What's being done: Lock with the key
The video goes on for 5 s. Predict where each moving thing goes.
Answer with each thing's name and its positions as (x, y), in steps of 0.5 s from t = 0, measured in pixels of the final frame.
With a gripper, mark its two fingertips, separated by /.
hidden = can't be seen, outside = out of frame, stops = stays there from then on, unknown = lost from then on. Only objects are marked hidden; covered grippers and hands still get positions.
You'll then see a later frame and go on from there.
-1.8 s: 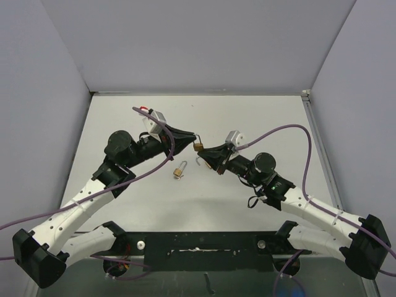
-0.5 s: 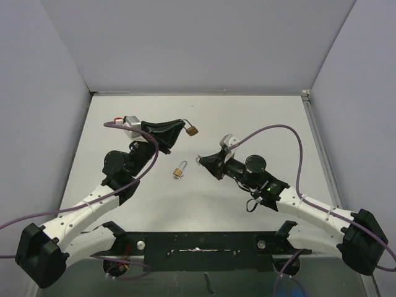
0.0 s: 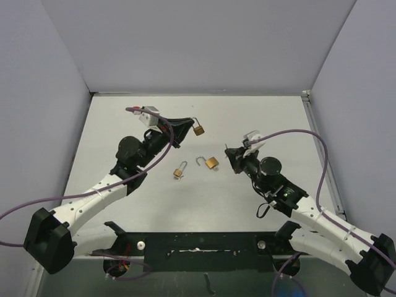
small brass padlock: (198, 128) (221, 150) (206, 134) (201, 128) (198, 137) (198, 135) stops
small silver keys: (226, 147) (263, 146) hidden (228, 126) (213, 128) (210, 130) hidden hidden (212, 137) stops
robot's left gripper: (192, 119)/(192, 119) (220, 141)/(220, 141) (205, 127)/(205, 127) (200, 120)/(200, 120) (198, 129)/(198, 129) (197, 127)/(197, 127) (196, 125)/(196, 125) (196, 127)/(197, 127) (192, 123)/(193, 123) (186, 131)/(186, 131) (186, 128)/(186, 128)
robot's right gripper: (226, 150)/(226, 150) (261, 151)/(261, 151) (252, 149)/(252, 149) (228, 131)/(228, 131) (213, 132)/(213, 132) (211, 134)/(211, 134) (208, 134)/(213, 133) (207, 132)/(215, 130) (219, 110)/(231, 110) (223, 113)/(231, 114) (243, 103)/(257, 100)

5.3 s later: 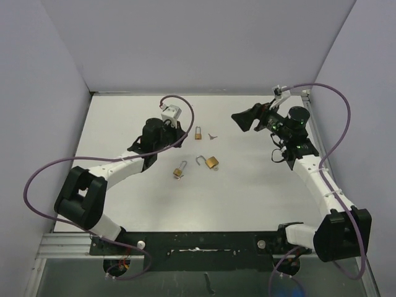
large brass padlock: (210, 162) (210, 162) (210, 162) (209, 162) (205, 163) (206, 164) (209, 148) (211, 145) (213, 146) (213, 148) (211, 151)
robot's left gripper: (187, 134)/(187, 134) (184, 148)/(184, 148) (174, 150)/(174, 150) (174, 148)/(174, 148) (173, 148)/(173, 148) (173, 148)/(173, 148) (173, 145)/(173, 145) (184, 142)/(184, 142) (197, 144)/(197, 146) (199, 146)/(199, 148) (200, 146)/(201, 148)
robot's right gripper: (233, 115)/(247, 111) (223, 149)/(241, 143) (216, 163)/(232, 156) (206, 166)/(219, 158) (204, 167)/(214, 160) (204, 167)/(211, 163) (208, 151)/(216, 146) (212, 151)/(220, 145) (213, 153)/(220, 147) (210, 155)/(217, 148) (207, 159)/(213, 151)

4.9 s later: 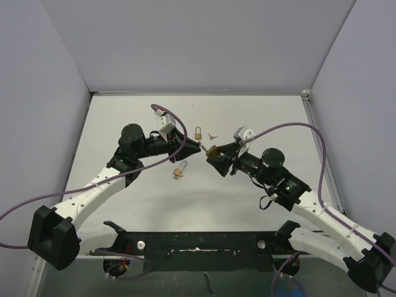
robot's left gripper: (200, 146)/(201, 148) (201, 146)/(202, 148) (203, 145)/(203, 147) (203, 144)/(204, 147) (204, 144)/(205, 145) (206, 142)/(206, 144) (199, 136)/(200, 138) (203, 142)/(204, 143) (206, 144)/(206, 145) (198, 146)/(200, 151) (198, 147)/(199, 156)
robot's right gripper: (208, 158)/(214, 150) (206, 160)/(211, 153) (207, 157)/(213, 150) (208, 157)/(214, 150) (208, 157)/(214, 149) (208, 157)/(215, 149) (210, 156)/(217, 147) (210, 155)/(218, 146) (212, 154)/(219, 145) (212, 155)/(220, 146) (210, 166)/(216, 155)

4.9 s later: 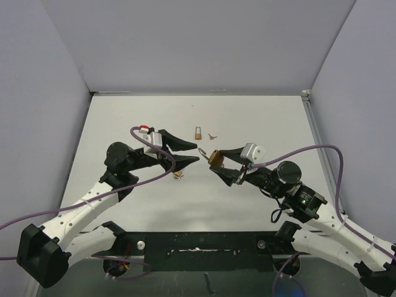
large brass padlock: (214, 157) (212, 162) (211, 163) (208, 164) (207, 163) (209, 156) (211, 155) stops
robot's left gripper: (198, 147)/(199, 156) (199, 152)/(200, 159) (199, 157)/(199, 157) (197, 149)/(197, 149) (203, 152)/(203, 152) (203, 147)/(203, 147) (208, 142)/(208, 142) (208, 145)/(208, 145) (208, 148)/(208, 148) (207, 147)/(207, 147) (202, 139)/(205, 147)
robot's right gripper: (211, 165)/(217, 154) (209, 170)/(214, 159) (207, 172)/(213, 157) (204, 173)/(217, 149) (202, 167)/(213, 143) (208, 161)/(213, 140) (199, 171)/(203, 150) (200, 167)/(207, 147) (202, 162)/(207, 149) (202, 158)/(203, 155) (203, 161)/(204, 157)

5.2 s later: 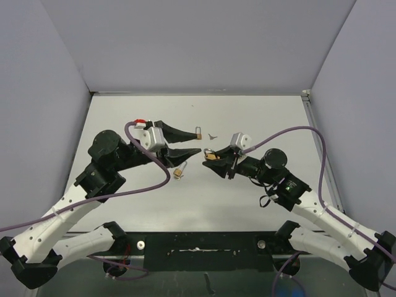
large brass padlock: (212, 155) (219, 155) (219, 159) (218, 160) (217, 162) (217, 163) (217, 161) (217, 161) stops
robot's left gripper: (198, 138)/(201, 147) (203, 141)/(205, 150) (209, 149)/(210, 153) (213, 153)/(213, 156) (214, 150)/(214, 157) (214, 151)/(214, 158) (214, 156)/(214, 156) stops
robot's right gripper: (203, 161)/(205, 157) (211, 160)/(212, 157) (211, 167)/(211, 163) (210, 169)/(210, 165) (208, 171)/(208, 168) (208, 171)/(208, 167) (208, 170)/(208, 166) (209, 168)/(209, 165) (208, 169)/(209, 166) (210, 168)/(211, 164) (210, 166)/(211, 162)

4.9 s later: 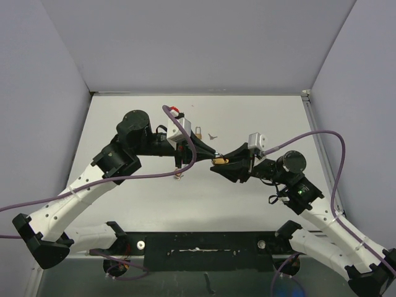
robot's left gripper: (217, 156)/(217, 156) (220, 156)/(220, 156) (223, 156)/(223, 156) (225, 157)/(225, 157) (225, 160)/(225, 160) (224, 158)/(224, 158) (224, 164)/(224, 164) (225, 166)/(225, 166) (220, 157)/(220, 157) (211, 156)/(211, 156) (207, 158)/(207, 158)
robot's right gripper: (210, 166)/(211, 162) (213, 165)/(213, 161) (217, 163)/(218, 159) (217, 163)/(218, 159) (219, 165)/(220, 161) (216, 162)/(217, 158) (216, 167)/(217, 163) (217, 170)/(218, 166) (218, 163)/(223, 150) (217, 168)/(228, 148) (216, 175)/(222, 161)

